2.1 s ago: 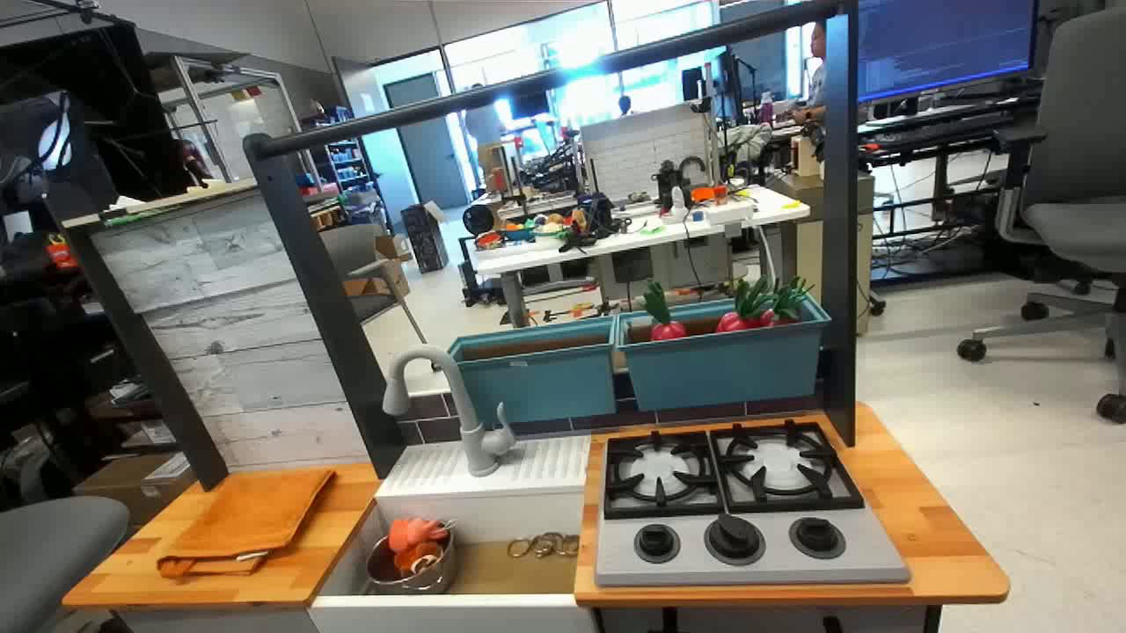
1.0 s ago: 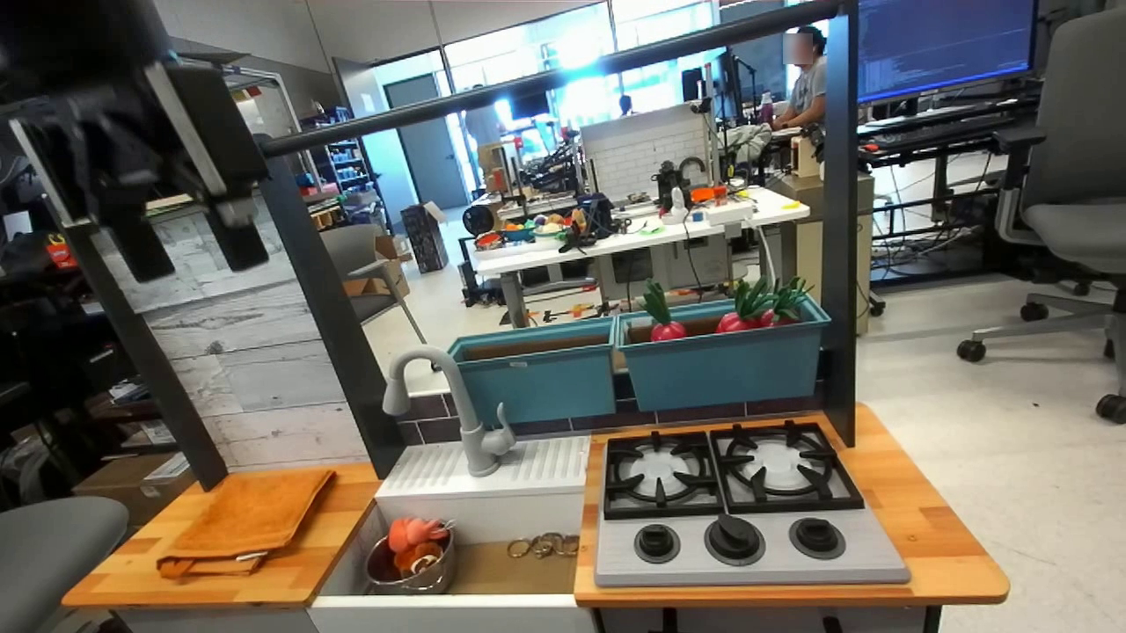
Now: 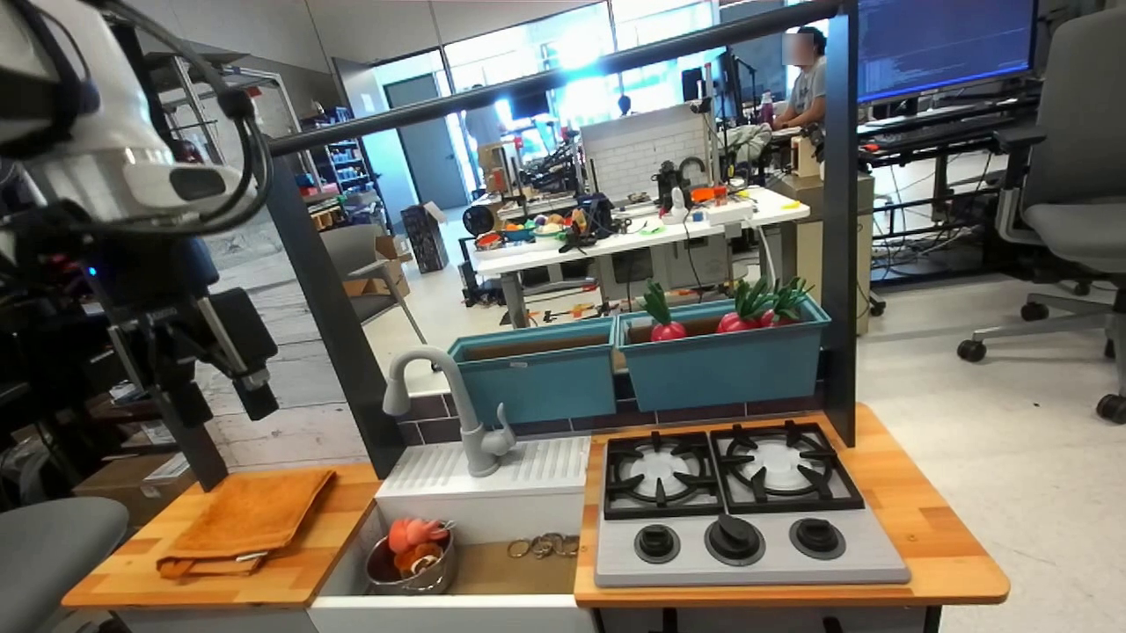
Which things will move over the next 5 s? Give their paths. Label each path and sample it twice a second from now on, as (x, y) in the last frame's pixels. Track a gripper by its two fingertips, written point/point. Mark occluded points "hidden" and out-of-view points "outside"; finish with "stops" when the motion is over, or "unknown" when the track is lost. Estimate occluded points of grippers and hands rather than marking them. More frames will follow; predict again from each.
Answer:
orange cloth: (248, 520) (248, 520) (248, 520) (248, 520) (248, 520) (248, 520) (248, 520) (246, 521) (241, 524) (208, 531) (185, 530)
gripper: (268, 412)/(207, 422) (273, 446)/(227, 458) (273, 457)/(230, 461) (256, 509)/(228, 513) (263, 530)/(239, 535) (329, 476)/(283, 498) (308, 474)/(253, 496) (296, 490)/(242, 505) (279, 532)/(227, 542) (266, 535)/(214, 547) (193, 548)/(139, 563)

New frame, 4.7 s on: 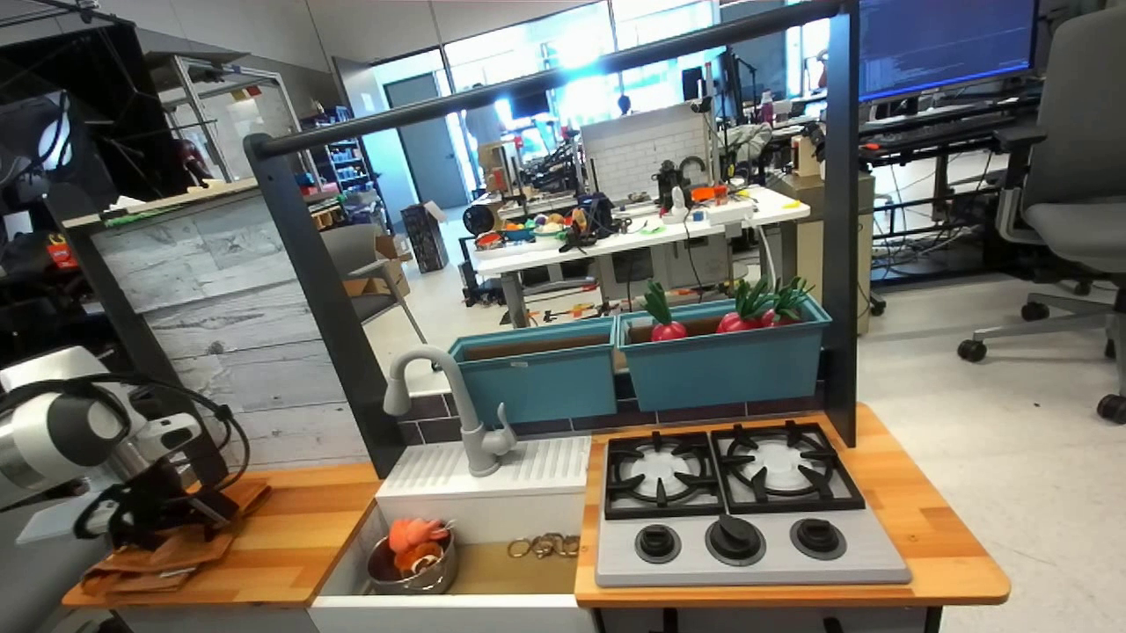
orange cloth: (178, 536) (191, 525) (287, 505) (181, 538) (236, 535) (232, 530) (229, 525) (234, 521) (253, 519) (260, 525) (258, 533)
gripper: (226, 544)/(172, 558) (227, 539)/(178, 551) (325, 516)/(286, 521) (217, 551)/(166, 568) (270, 544)/(229, 556) (341, 529)/(305, 540) (243, 532)/(202, 552) (298, 523)/(260, 536) (298, 523)/(256, 541) (241, 534)/(196, 557) (309, 535)/(269, 552)

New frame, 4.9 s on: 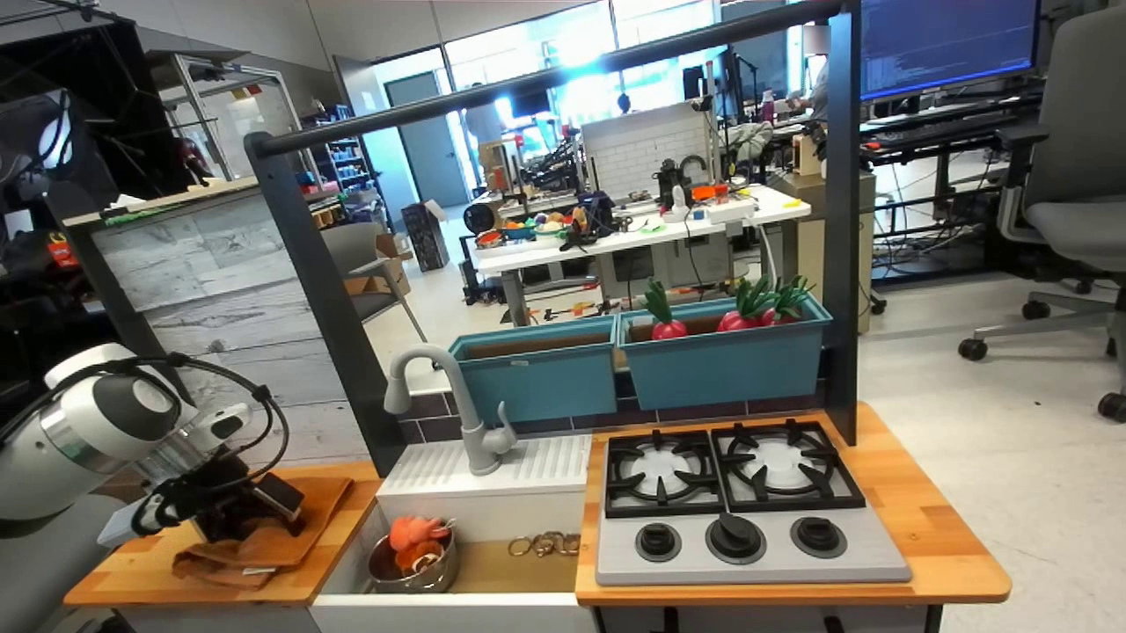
orange cloth: (266, 531) (214, 541) (226, 530) (228, 529) (221, 538) (213, 548) (227, 558) (231, 561) (253, 550) (256, 542) (202, 544)
gripper: (304, 534)/(263, 551) (252, 552)/(203, 568) (186, 565)/(136, 563) (309, 535)/(272, 521) (221, 575)/(178, 570) (232, 570)/(190, 571) (309, 566)/(271, 567) (237, 582)/(194, 587) (304, 560)/(267, 562) (298, 555)/(261, 554) (233, 534)/(192, 537)

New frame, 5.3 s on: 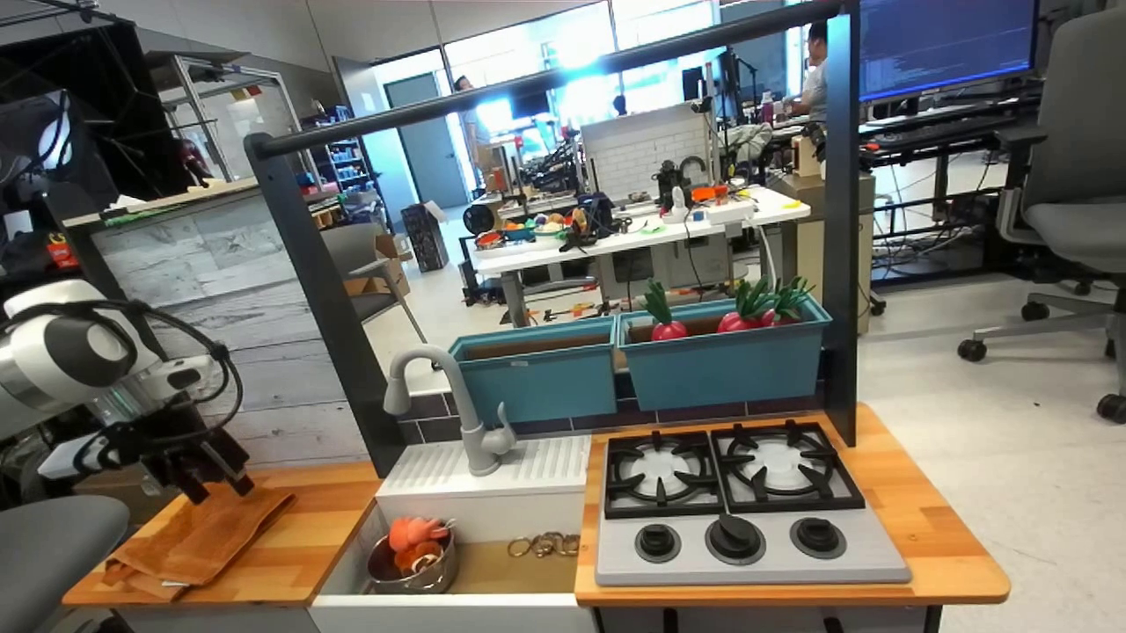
gripper: (249, 489)/(207, 498) (253, 425)/(208, 435) (296, 425)/(256, 438) (405, 472)/(365, 476) (401, 485)/(361, 491) (425, 526)/(383, 527) (416, 539)/(375, 532) (433, 521)/(393, 517) (433, 517)/(404, 515) (431, 547)/(417, 546) (445, 560)/(409, 558)

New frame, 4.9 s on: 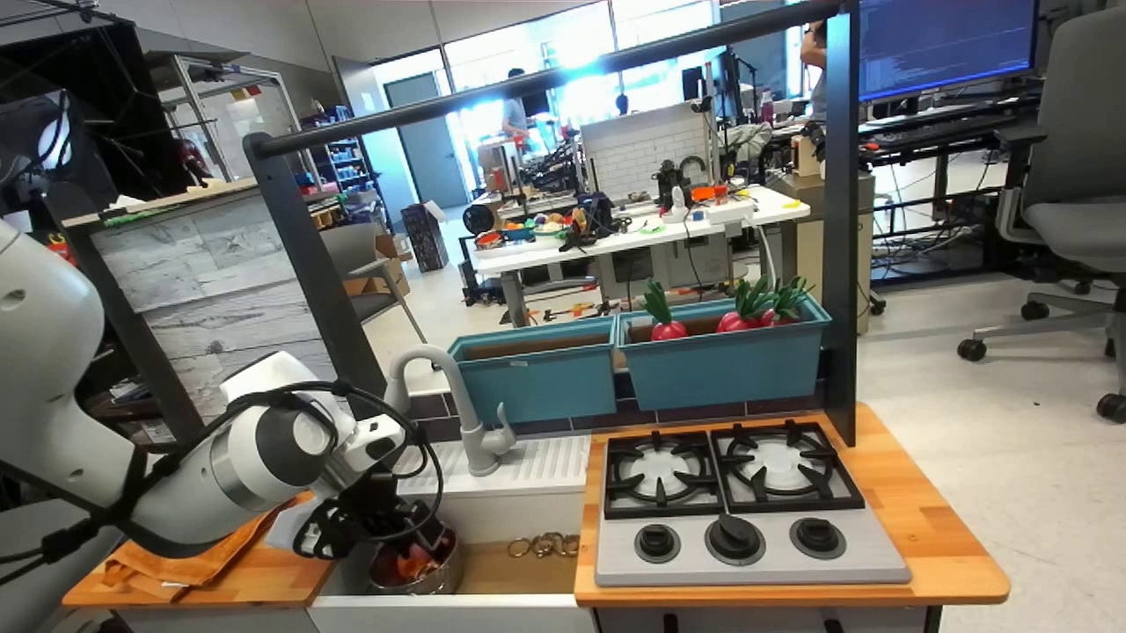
pink plush toy: (419, 547) (416, 551) (420, 549) (393, 506) (450, 422) (578, 413) (626, 407) (623, 449) (613, 471) stops
gripper: (442, 556)/(413, 554) (445, 565)/(409, 563) (432, 561)/(418, 561) (396, 517)/(388, 518) (443, 424)/(436, 423) (585, 420)/(578, 416) (625, 418)/(621, 411) (623, 413)/(616, 386) (573, 432)/(546, 397) (487, 401)/(447, 381) (392, 425)/(346, 408)

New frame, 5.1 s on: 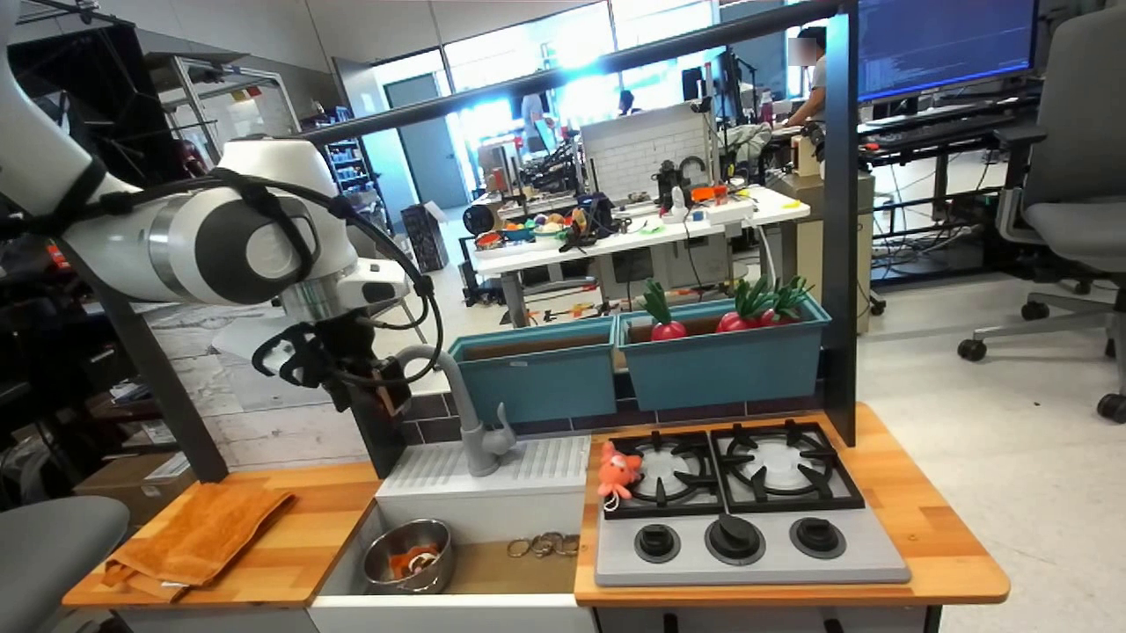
brown plush toy: (412, 561) (412, 561) (412, 561) (412, 561) (409, 560) (407, 560) (408, 561) (399, 540) (399, 459) (526, 396) (628, 397)
gripper: (396, 426)/(348, 410) (419, 505)/(364, 506) (421, 530)/(366, 535) (429, 542)/(375, 547) (444, 547)/(394, 549) (437, 553)/(404, 555) (432, 557)/(410, 558) (406, 529)/(400, 530) (411, 451)/(405, 452) (542, 383)/(536, 381) (657, 390)/(650, 386)

